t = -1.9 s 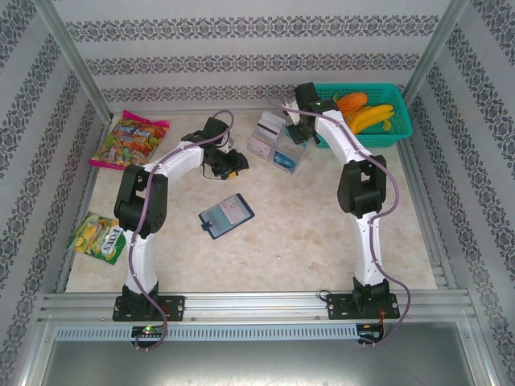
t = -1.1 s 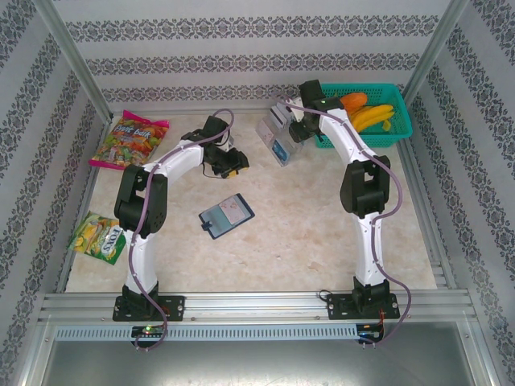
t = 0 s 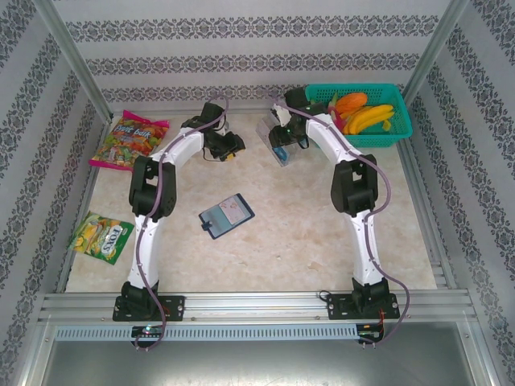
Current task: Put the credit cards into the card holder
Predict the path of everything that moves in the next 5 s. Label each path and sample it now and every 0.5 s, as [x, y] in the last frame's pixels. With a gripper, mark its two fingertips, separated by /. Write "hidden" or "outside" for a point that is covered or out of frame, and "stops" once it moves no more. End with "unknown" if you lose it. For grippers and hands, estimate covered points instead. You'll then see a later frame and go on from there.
blue credit card: [280, 151] [280, 151] [279, 153] [278, 165] [276, 178] [275, 188] [275, 188] hidden hidden hidden hidden
clear acrylic card stand: [282, 133] [282, 133] [282, 135] [277, 147] [273, 158] [270, 167] [270, 167] [270, 167] [271, 166] [272, 165] [275, 161]
robot's right gripper: [275, 142]/[286, 139] [276, 149]/[285, 146] [278, 152]/[281, 151] [274, 158]/[276, 157] [269, 183]/[270, 182] [270, 191]/[276, 186] [271, 181]/[279, 175] [271, 190]/[280, 180] [273, 185]/[281, 175] [276, 185]/[282, 177] [278, 181]/[281, 177]

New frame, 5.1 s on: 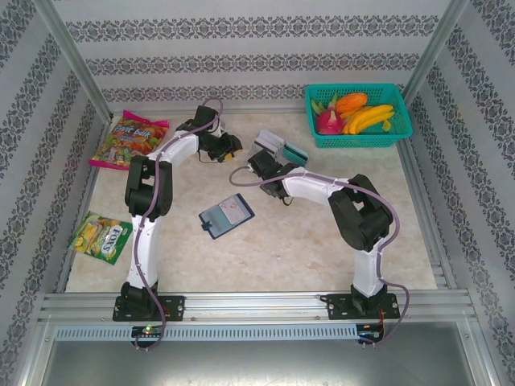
blue credit card: hidden hidden hidden [282, 181] [282, 181] [282, 181] hidden hidden hidden hidden [287, 170]
clear acrylic card stand: [275, 160] [276, 160] [277, 160] [278, 160] [278, 160] [278, 160] [278, 159] [279, 158] [280, 157] [283, 153] [283, 153]
robot's right gripper: [279, 180]/[283, 176] [282, 179]/[287, 174] [283, 178]/[287, 173] [285, 176]/[288, 173] [286, 170]/[289, 168] [281, 179]/[291, 169] [283, 176]/[290, 169] [284, 175]/[291, 167] [285, 173]/[289, 170] [287, 168]/[288, 167] [292, 158]/[293, 157]

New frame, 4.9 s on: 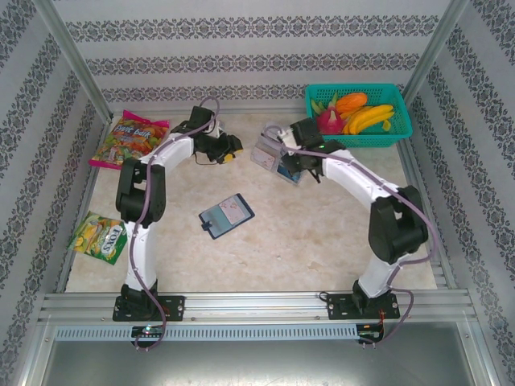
blue credit card: [289, 172] [277, 164] [263, 171] [248, 188] [234, 202] [232, 205] [230, 210] [231, 213] [234, 214] [232, 216] [230, 218]
robot's left gripper: [234, 156]/[242, 150] [248, 158]/[252, 152] [260, 164]/[262, 159] [213, 201]/[220, 195] [195, 233]/[203, 228] stops
robot's right gripper: [290, 162]/[291, 161] [286, 162]/[287, 162] [272, 163]/[272, 163] [259, 184]/[259, 184] [239, 200]/[240, 200] [236, 204]/[236, 204] [234, 208]/[234, 208] [237, 212]/[237, 212] [239, 212]/[239, 212] [237, 213]/[237, 213] [236, 215]/[236, 215]

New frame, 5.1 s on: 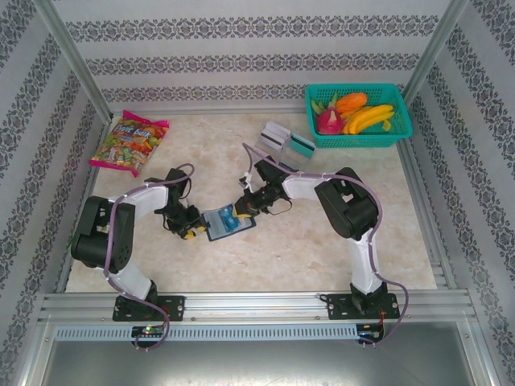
robot's left gripper: [195, 236]/[203, 231] [196, 236]/[203, 231] [195, 235]/[202, 231] [195, 235]/[202, 231] [195, 234]/[203, 231] [197, 232]/[205, 228] [197, 232]/[205, 228] [200, 220]/[208, 216] [202, 202]/[210, 198] [200, 213]/[208, 209] [208, 228]/[216, 223]
robot's right gripper: [235, 216]/[235, 216] [224, 219]/[225, 219] [225, 220]/[230, 220] [233, 220]/[239, 220] [233, 222]/[240, 220] [228, 223]/[235, 222] [221, 225]/[229, 224] [224, 221]/[231, 219] [226, 207]/[233, 206] [227, 214]/[234, 213] [233, 216]/[240, 215]

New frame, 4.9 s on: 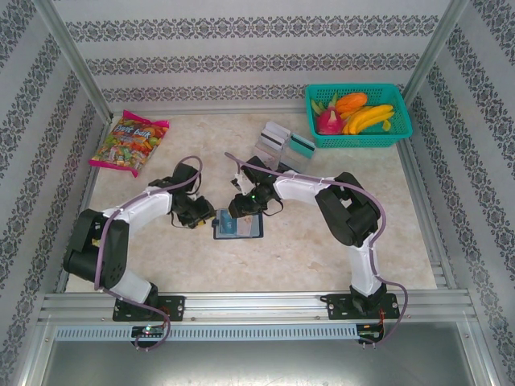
robot's left gripper: [205, 222]/[213, 218] [213, 229]/[219, 221] [214, 226]/[218, 217] [212, 223]/[217, 214] [202, 214]/[206, 205] [210, 224]/[214, 216] [215, 226]/[220, 218] [213, 216]/[219, 208] [213, 215]/[218, 207] [208, 210]/[212, 201] [206, 206]/[211, 198]

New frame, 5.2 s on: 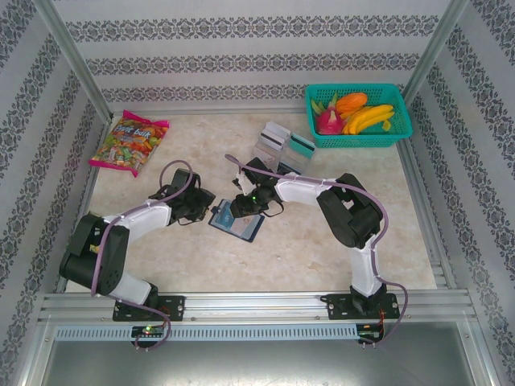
dark blue card holder: [237, 220] [237, 220] [237, 220] [235, 218] [235, 218] [237, 219] [235, 215] [232, 207] [229, 200] stops
robot's left gripper: [208, 208]/[213, 200] [214, 214]/[219, 206] [219, 206]/[224, 198] [220, 198]/[225, 190] [216, 190]/[221, 182] [214, 188]/[220, 181] [214, 198]/[220, 193] [214, 200]/[217, 199] [209, 202]/[211, 201] [211, 205]/[213, 204] [212, 207]/[216, 204]
robot's right gripper: [234, 216]/[241, 214] [235, 216]/[242, 215] [236, 216]/[243, 215] [235, 217]/[242, 215] [235, 217]/[243, 215] [251, 230]/[262, 229] [251, 239]/[262, 242] [242, 228]/[252, 233] [236, 210]/[245, 216] [222, 184]/[231, 189] [217, 192]/[227, 195]

